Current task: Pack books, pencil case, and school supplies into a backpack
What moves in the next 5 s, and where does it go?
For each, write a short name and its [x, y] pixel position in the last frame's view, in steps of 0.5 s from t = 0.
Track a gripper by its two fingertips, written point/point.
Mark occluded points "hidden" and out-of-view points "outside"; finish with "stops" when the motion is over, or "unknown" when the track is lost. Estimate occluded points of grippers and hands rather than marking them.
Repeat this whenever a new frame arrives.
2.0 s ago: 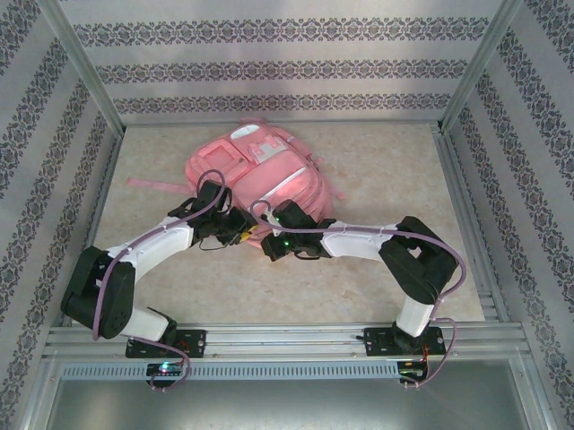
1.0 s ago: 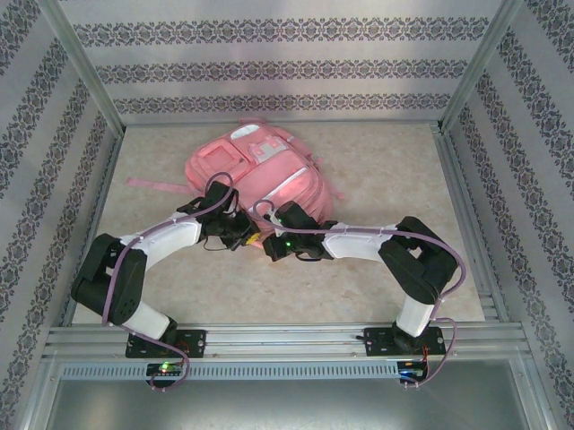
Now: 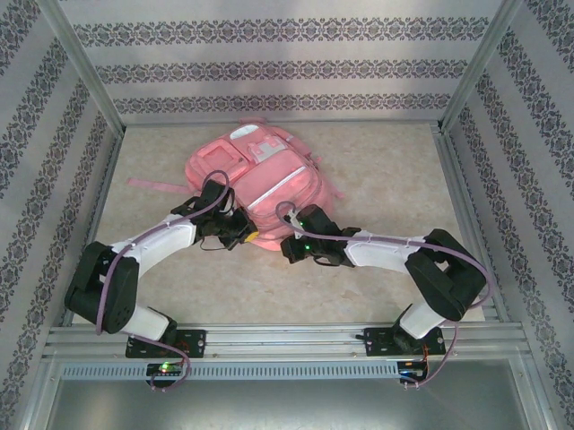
pink backpack: [259, 184] [255, 185] [251, 186] [248, 187] [248, 187] [248, 187] [247, 187] [246, 188] [244, 188] stops
robot's left gripper: [260, 233]/[260, 233] [248, 232]/[248, 232] [220, 227]/[221, 226] [217, 244]/[226, 229] [223, 244]/[229, 231] [228, 233]/[228, 232] [220, 228]/[221, 228] [197, 225]/[205, 216] [217, 243]/[227, 225] [226, 236]/[231, 229] [225, 231]/[225, 231]
robot's right gripper: [283, 247]/[284, 247] [289, 244]/[290, 244] [268, 248]/[269, 248] [262, 246]/[263, 246] [261, 247]/[262, 246] [261, 247]/[262, 246] [268, 247]/[269, 246] [269, 242]/[270, 242] [260, 242]/[261, 242] [260, 242]/[261, 242] [264, 244]/[265, 243]

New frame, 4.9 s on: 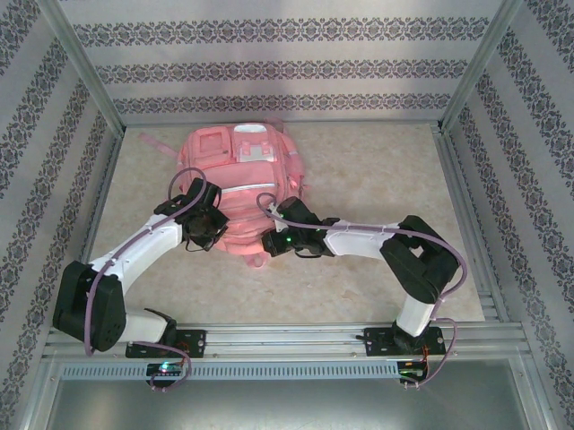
robot's left gripper: [226, 232]/[226, 231] [210, 229]/[210, 228] [213, 235]/[224, 223] [228, 249]/[238, 236] [236, 239]/[242, 231] [233, 232]/[233, 232] [219, 237]/[219, 237] [206, 245]/[216, 233] [222, 246]/[231, 234] [228, 237]/[229, 236] [230, 239]/[231, 239]

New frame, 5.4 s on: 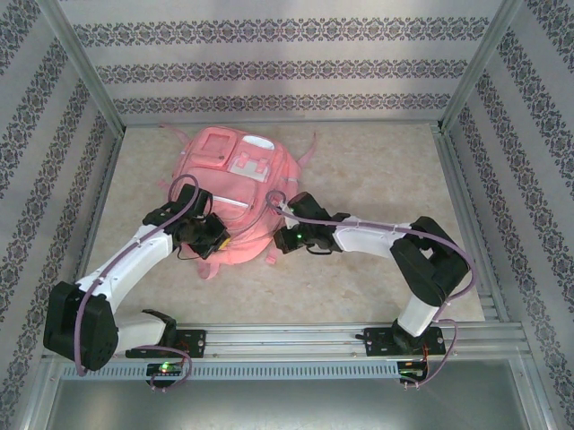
pink backpack: [233, 193] [233, 194] [234, 194] [244, 197] [263, 203] [279, 208] [286, 209] stops
robot's left gripper: [231, 241]/[231, 241] [232, 242]/[232, 242] [239, 241]/[239, 241] [260, 232]/[260, 232] [288, 236]/[288, 236] [301, 265]/[305, 263] [320, 255]/[336, 250] [284, 224]/[307, 220] [176, 218]/[208, 215] [167, 214]/[197, 212] [166, 204]/[195, 203]
robot's right gripper: [276, 240]/[277, 240] [283, 228]/[284, 228] [284, 223]/[291, 223] [314, 217]/[327, 217] [348, 219]/[362, 219] [357, 227]/[373, 226] [353, 229]/[370, 228] [344, 231]/[375, 226] [361, 216]/[393, 214] [383, 202]/[414, 206] [374, 195]/[404, 197]

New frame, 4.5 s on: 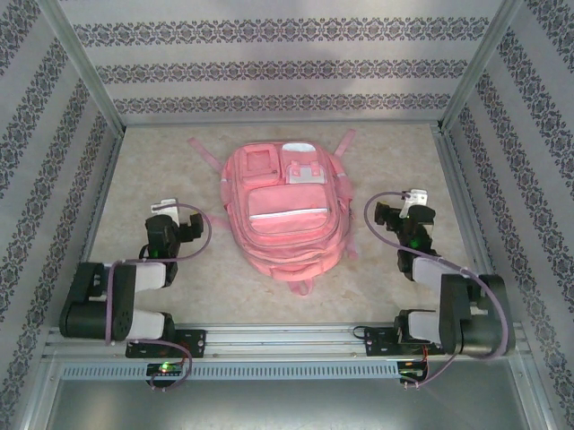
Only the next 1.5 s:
robot's right gripper: [384, 202]/[415, 206] [374, 195]/[404, 197] stops

